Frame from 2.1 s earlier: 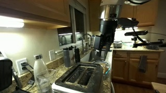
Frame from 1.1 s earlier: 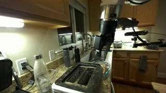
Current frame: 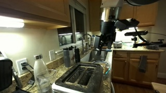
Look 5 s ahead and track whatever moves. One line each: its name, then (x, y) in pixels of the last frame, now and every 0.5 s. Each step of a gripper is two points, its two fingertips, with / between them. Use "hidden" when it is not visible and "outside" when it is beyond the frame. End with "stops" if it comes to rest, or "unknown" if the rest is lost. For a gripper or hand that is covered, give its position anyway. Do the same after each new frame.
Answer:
gripper: (108, 49)/(99, 54) (110, 46)/(102, 50) (113, 47)/(105, 51) (114, 45)/(107, 49) (114, 45)/(106, 48) (114, 47)/(106, 51) (113, 51)/(106, 54) (112, 53)/(106, 56) (109, 58)/(103, 60) (107, 61)/(102, 63) (106, 63)/(101, 65)

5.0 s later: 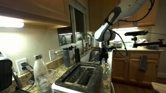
slice of bread: (103, 68) (103, 68) (103, 68) (101, 64) (100, 60) (100, 57) (103, 55) (103, 53) (98, 52) (94, 52) (90, 52)
gripper: (106, 63)/(101, 65) (105, 64)/(101, 66) (103, 65)/(102, 66) (102, 64)/(101, 64) (100, 58)/(99, 59) (101, 54)/(100, 54) (104, 52)/(103, 52) (105, 48)/(103, 48) (99, 50)/(97, 50) (95, 47)/(93, 47) (92, 47)/(90, 47)

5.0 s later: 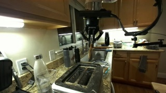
slice of bread: (90, 52) (88, 55) (81, 56) (78, 60) (78, 61) (78, 62) (79, 66) hidden hidden hidden hidden
gripper: (92, 47)/(90, 47) (91, 51)/(89, 51) (84, 53)/(82, 53) (81, 56)/(78, 56) (81, 56)/(78, 56) (80, 57)/(78, 57) (82, 58)/(78, 58) (86, 58)/(75, 57) (92, 58)/(77, 57) (96, 59)/(82, 58) (104, 55)/(91, 55)

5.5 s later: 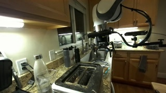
slice of bread: (105, 71) (105, 71) (105, 71) (105, 71) (105, 71) (105, 71) (105, 71) (104, 71) (102, 67) (99, 61) (98, 56)
gripper: (110, 57)/(98, 57) (114, 62)/(102, 62) (114, 65)/(103, 65) (113, 68)/(102, 67) (112, 68)/(102, 67) (111, 69)/(103, 68) (108, 70)/(105, 70) (106, 69)/(105, 68) (104, 65)/(102, 65) (101, 58)/(100, 57) (100, 52)/(98, 52)

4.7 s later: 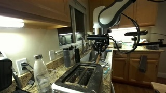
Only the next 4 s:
slice of bread: (98, 59) (98, 54) (99, 50) (97, 50) (96, 55) (93, 63) (89, 74) (89, 79) (89, 79)
gripper: (101, 56)/(99, 55) (100, 50)/(99, 50) (102, 45)/(100, 45) (100, 45)/(98, 44) (99, 50)/(97, 49) (96, 57)/(94, 56) (94, 64)/(91, 64) (97, 65)/(86, 64) (100, 63)/(84, 62)

